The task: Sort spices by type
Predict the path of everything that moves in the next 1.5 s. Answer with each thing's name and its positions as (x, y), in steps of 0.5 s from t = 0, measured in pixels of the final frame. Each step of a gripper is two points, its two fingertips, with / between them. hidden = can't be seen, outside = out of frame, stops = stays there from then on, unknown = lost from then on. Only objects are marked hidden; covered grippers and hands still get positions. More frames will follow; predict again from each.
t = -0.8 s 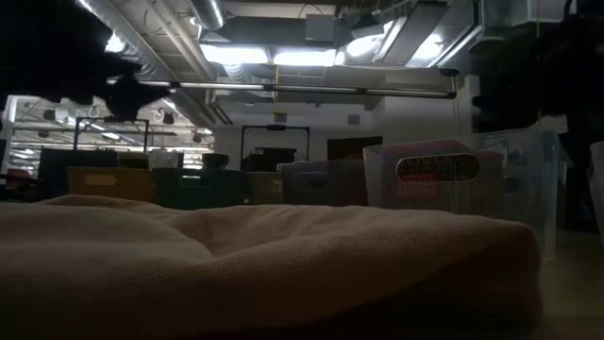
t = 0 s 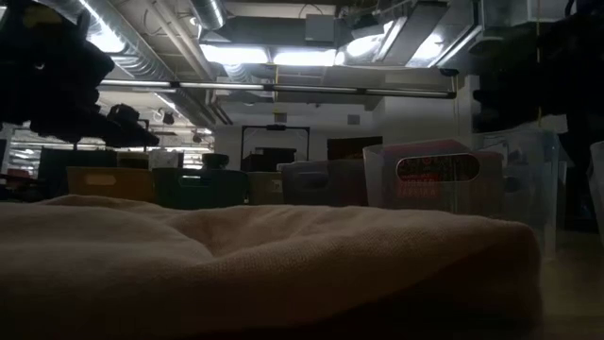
robot's left gripper: (154, 143)/(123, 136) (156, 100)/(127, 84) (162, 89)/(141, 71) (166, 95)/(152, 78)

